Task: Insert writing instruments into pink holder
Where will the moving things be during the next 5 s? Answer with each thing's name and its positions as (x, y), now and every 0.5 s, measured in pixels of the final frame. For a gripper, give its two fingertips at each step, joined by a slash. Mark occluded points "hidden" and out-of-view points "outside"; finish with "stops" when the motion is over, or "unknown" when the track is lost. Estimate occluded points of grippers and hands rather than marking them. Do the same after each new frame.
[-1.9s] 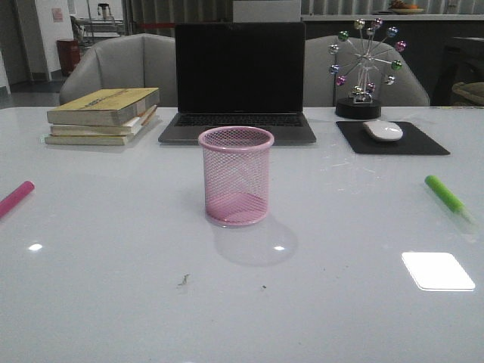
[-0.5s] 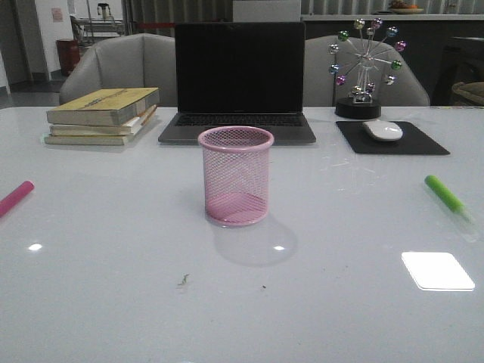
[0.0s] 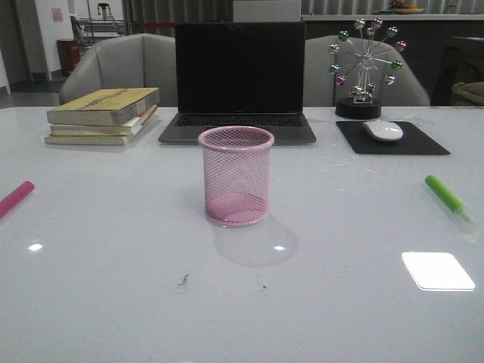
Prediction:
robot's right gripper: outside outside outside outside outside outside outside (476, 150)/outside (456, 183)/outside (434, 206)/(463, 208) (434, 213)/(463, 214)

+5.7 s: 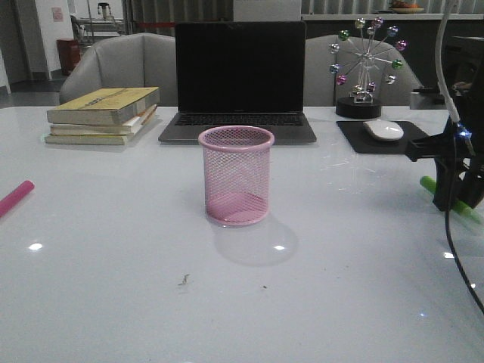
green highlighter pen: (451, 200) (407, 110) (363, 19) hidden (241, 60) (230, 88) (237, 160) stops
robot's right gripper: (447, 223)/(469, 223) (420, 196)/(441, 198) (352, 21)/(371, 21) outside (237, 85)/(257, 83) (221, 103)/(241, 98) (243, 59)/(266, 53) outside outside outside outside

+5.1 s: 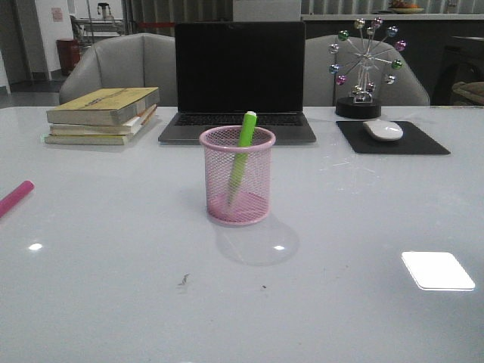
pink highlighter pen: (8, 204) (8, 204) (8, 204) (8, 204) (8, 204) (8, 204) (8, 204) (8, 204) (24, 176) (59, 116) (153, 28)
robot's left gripper: outside outside outside outside/(18, 109) outside/(13, 170) outside/(17, 200) outside/(18, 208) outside/(17, 214) outside/(15, 213) (59, 119)/(73, 118) (161, 7)/(174, 5)

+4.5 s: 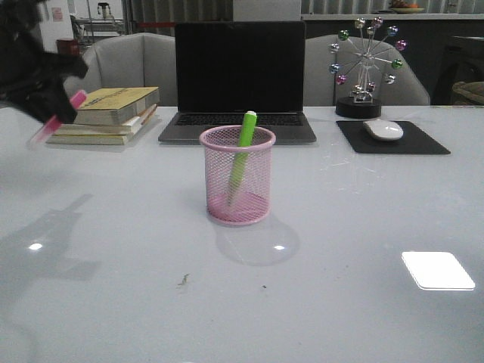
pink highlighter pen: (57, 119) (150, 30) (204, 20) (216, 49) (234, 70) (242, 112) (245, 163) stops
robot's left gripper: (56, 124)/(70, 123) (156, 10)/(170, 8) (234, 4)/(249, 3) (216, 55)/(231, 53) (231, 69)/(246, 68) (232, 98)/(254, 97) (231, 72)/(254, 70) outside outside outside outside

